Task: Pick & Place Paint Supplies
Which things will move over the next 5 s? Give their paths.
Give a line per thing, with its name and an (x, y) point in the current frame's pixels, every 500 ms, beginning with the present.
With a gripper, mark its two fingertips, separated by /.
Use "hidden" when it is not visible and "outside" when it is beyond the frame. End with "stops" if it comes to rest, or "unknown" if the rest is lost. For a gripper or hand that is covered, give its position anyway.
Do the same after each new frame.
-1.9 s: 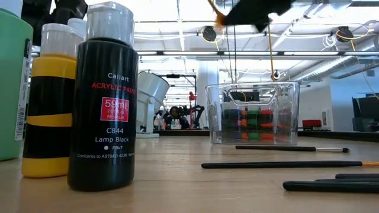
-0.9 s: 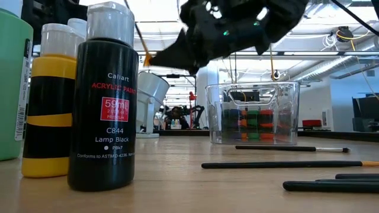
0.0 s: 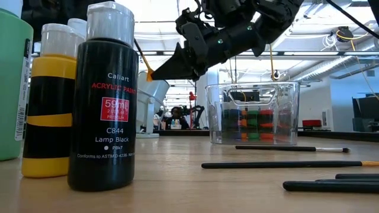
clear plastic bin: (253, 113) (253, 113) (253, 113) (253, 113) (253, 113) (254, 113) (256, 113) (263, 114) stops
robot's left gripper: (126, 9)/outside (125, 7)/(119, 2) (127, 17)/(127, 17) (126, 17)/(126, 17) (120, 3)/(120, 3) (134, 47)/(134, 47) (146, 77)/(146, 77) (142, 60)/(144, 60) (124, 26)/(123, 26) (104, 18)/(104, 18) (107, 23)/(106, 23)
robot's right gripper: (156, 75)/(156, 75) (157, 76)/(157, 76) (159, 79)/(159, 79) (166, 91)/(166, 91) (167, 91)/(167, 91) (170, 91)/(169, 91) (176, 98)/(174, 97) (175, 94)/(174, 94) (177, 62)/(177, 62) outside (326, 35)/(322, 37)

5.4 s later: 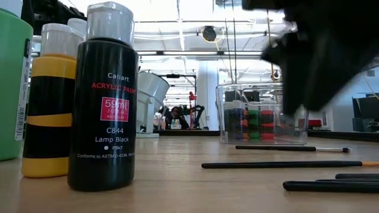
black paintbrush with gold ferrule: (302, 164) (302, 164) (302, 164) (292, 143) (251, 67) (204, 47) (157, 28) (129, 19) (130, 24) (130, 28) (129, 29)
robot's left gripper: (106, 22)/(105, 22) (106, 22)/(105, 22) (106, 23)/(105, 23) (106, 23)/(105, 23) (106, 26)/(105, 26) (106, 22)/(106, 22) (102, 15)/(101, 15) (105, 1)/outside outside outside outside
robot's right gripper: (313, 108)/(292, 111) outside/(351, 141) (378, 188)/(356, 176) (360, 194)/(359, 194) (283, 67)/(283, 67) outside (153, 46)/(153, 46) (140, 34)/(140, 34) (143, 44)/(143, 44) (146, 51)/(146, 51) (145, 52)/(145, 52)

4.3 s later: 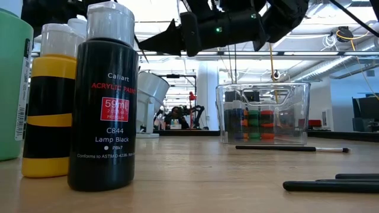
robot's left gripper: outside outside (123, 1)/(122, 1) (123, 2)/(123, 2) (132, 31)/(132, 31) (146, 69)/(146, 69) (151, 79)/(151, 79) (137, 57)/(139, 57) (108, 35)/(108, 35) (112, 66)/(112, 66) (112, 64)/(112, 64)
robot's right gripper: (144, 46)/(144, 46) (146, 53)/(146, 53) (146, 52)/(146, 52) (152, 52)/(152, 52) (198, 78)/(196, 77) (222, 62)/(222, 62) (223, 60)/(223, 60) (224, 64)/(224, 64) (224, 65)/(224, 65) (226, 52)/(226, 52) (303, 22)/(303, 22)

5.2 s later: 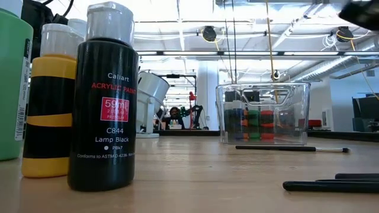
black paintbrush with gold ferrule: (364, 176) (364, 176) (364, 176) (364, 176) (364, 176) (364, 176) (364, 176) (364, 176) (364, 176) (338, 162) (261, 103)
black-handled brush: (338, 187) (338, 187) (338, 187) (338, 187) (338, 187) (338, 187) (338, 187) (338, 187) (338, 187) (338, 175) (338, 167)
black brush with white lettering: (353, 182) (353, 182) (353, 182) (353, 182) (353, 182) (353, 182) (353, 182) (353, 182) (353, 182) (349, 171) (345, 162)
robot's right gripper: (371, 38)/(371, 38) outside outside outside outside outside outside outside outside outside outside

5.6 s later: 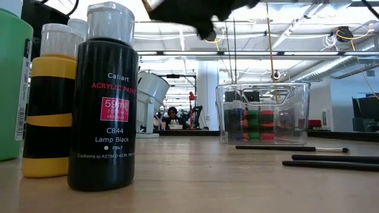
black paintbrush with gold ferrule: (144, 2) (154, 11) (170, 9) (174, 7) (171, 12) (168, 15) (168, 15) (168, 16) (165, 20) hidden hidden
robot's left gripper: (99, 52)/(97, 51) (109, 38)/(108, 37) (110, 23)/(109, 22) outside outside outside outside outside outside outside outside
robot's right gripper: (163, 28)/(163, 28) (165, 53)/(165, 53) (176, 41)/(176, 41) (175, 32)/(175, 32) (174, 47)/(174, 47) (174, 49)/(174, 49) (174, 49)/(174, 49) (174, 49)/(174, 49) (173, 56)/(173, 56) (173, 53)/(173, 53) (173, 52)/(173, 52)

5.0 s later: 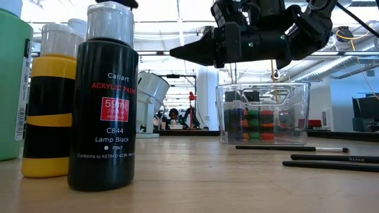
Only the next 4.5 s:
robot's left gripper: outside (142, 46)/(142, 46) (139, 72)/(139, 72) (140, 70)/(142, 69) (120, 29)/(120, 27) (115, 64)/(115, 64) (102, 43)/(102, 43) (98, 40)/(98, 40) (101, 45)/(101, 45) (102, 47)/(102, 47)
robot's right gripper: (173, 52)/(173, 52) (173, 52)/(173, 52) (173, 52)/(173, 52) (173, 50)/(173, 50) (173, 51)/(173, 51) (179, 26)/(179, 26) outside outside (322, 54)/(322, 54) outside

